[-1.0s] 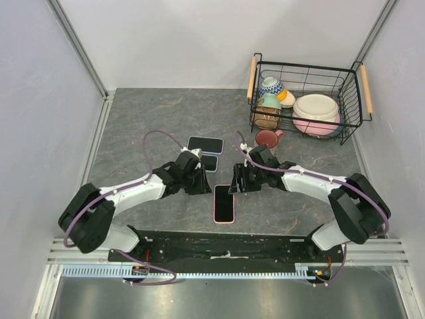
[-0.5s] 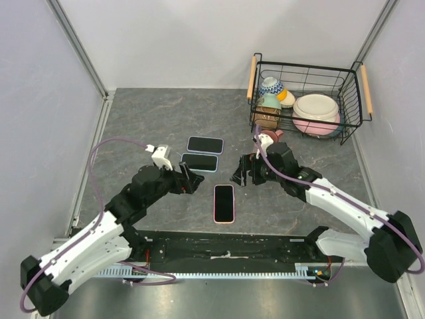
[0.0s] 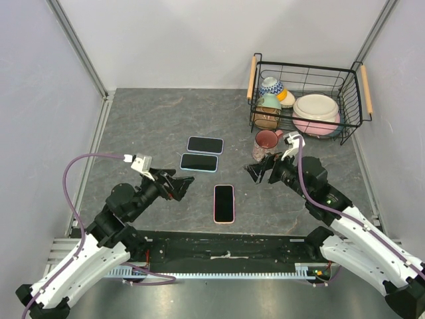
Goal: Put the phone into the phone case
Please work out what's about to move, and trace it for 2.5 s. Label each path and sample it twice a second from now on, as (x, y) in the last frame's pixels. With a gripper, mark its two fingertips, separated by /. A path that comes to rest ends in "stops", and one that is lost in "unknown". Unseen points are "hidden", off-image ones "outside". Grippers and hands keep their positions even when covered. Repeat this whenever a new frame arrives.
robot's left gripper: (176, 169)/(193, 175) (182, 173)/(200, 178) (187, 181)/(205, 183) (166, 176)/(183, 170) (159, 173)/(176, 167) (157, 174)/(174, 168)
robot's right gripper: (245, 165)/(263, 159) (252, 158)/(272, 156) (260, 161)/(282, 162) (282, 163)/(305, 170) stops

